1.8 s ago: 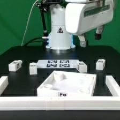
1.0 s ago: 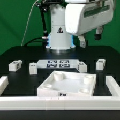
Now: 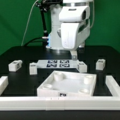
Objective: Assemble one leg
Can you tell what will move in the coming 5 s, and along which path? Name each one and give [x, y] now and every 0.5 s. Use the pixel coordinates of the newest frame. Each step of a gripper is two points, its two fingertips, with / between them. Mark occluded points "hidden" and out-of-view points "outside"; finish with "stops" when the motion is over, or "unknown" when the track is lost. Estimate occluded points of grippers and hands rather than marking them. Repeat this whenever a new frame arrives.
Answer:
white square tabletop: [69, 85] [69, 85] [69, 85] [69, 85] [68, 86] [68, 86] [69, 86] [72, 86] [73, 86] stops
gripper: [76, 59]/[81, 53] [74, 65]/[79, 59] [71, 78]/[75, 70] [72, 78]/[75, 73] [73, 76]/[74, 75] [73, 76]/[74, 74] [74, 76]/[74, 75] [80, 77]/[80, 76] [79, 79]/[80, 75] [79, 83]/[80, 74] [80, 83]/[81, 75]

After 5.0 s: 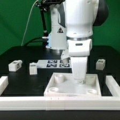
white square tabletop: [73, 86] [76, 86] [83, 87] [86, 87] stops
gripper: [80, 83]/[81, 75] [81, 79]/[81, 78] [87, 80]/[87, 79] [89, 80]/[88, 79] [89, 83]/[87, 77] [89, 84]/[87, 76] [87, 74]/[88, 66] [87, 69]/[90, 63] [83, 69]/[93, 63] [85, 65]/[100, 63] [87, 63]/[103, 64]

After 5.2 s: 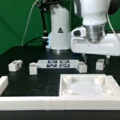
white table leg with tags: [100, 64] [100, 64] [100, 64] [100, 64] [100, 64] [100, 64] [99, 64] [99, 64] [99, 61] [100, 57] [100, 55]
gripper: [89, 62]/[105, 64] [90, 61]/[105, 63] [88, 61]/[103, 63] [92, 58]/[106, 60] [94, 61]/[108, 63] [93, 62]/[107, 64] [97, 63]/[103, 64] [97, 63]/[103, 64] [96, 54]/[103, 54] [98, 55]/[105, 56] [96, 54]/[103, 54]

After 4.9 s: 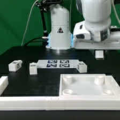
white table leg with tags: [100, 55] [103, 53] [105, 52] [106, 52] [104, 54] [102, 57] [103, 60] [106, 68] [107, 70] [107, 72] [108, 75]
gripper: [97, 55]/[104, 55] [99, 52]/[106, 52] [101, 52]/[109, 51] [101, 52]/[109, 51] [96, 55]/[104, 54] [95, 57]/[104, 56] [95, 59]/[104, 58] [100, 68]/[109, 66] [98, 68]/[107, 67] [100, 72]/[109, 71] [101, 75]/[110, 73]

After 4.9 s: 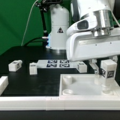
white table leg with tags: [108, 74] [109, 77] [108, 81] stops
gripper: [101, 74]/[110, 72] [102, 76]/[111, 75] [101, 81]/[110, 79] [101, 81]/[110, 79] [96, 82]/[115, 78] [96, 76]/[117, 72] [97, 72]/[117, 69] [94, 75]/[114, 70] [98, 75]/[118, 69] [95, 77]/[114, 69] [97, 78]/[113, 73]

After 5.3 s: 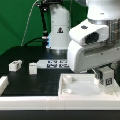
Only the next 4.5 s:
white table leg with tags: [106, 81] [107, 81] [108, 82] stops
gripper: [101, 77]/[110, 74] [101, 77]/[111, 75] [103, 76]/[114, 77] [105, 75]/[114, 78] [102, 74]/[118, 80] [101, 76]/outside [98, 79]/outside [102, 80]/[115, 75] [104, 79]/[113, 76] [103, 78]/[114, 78]

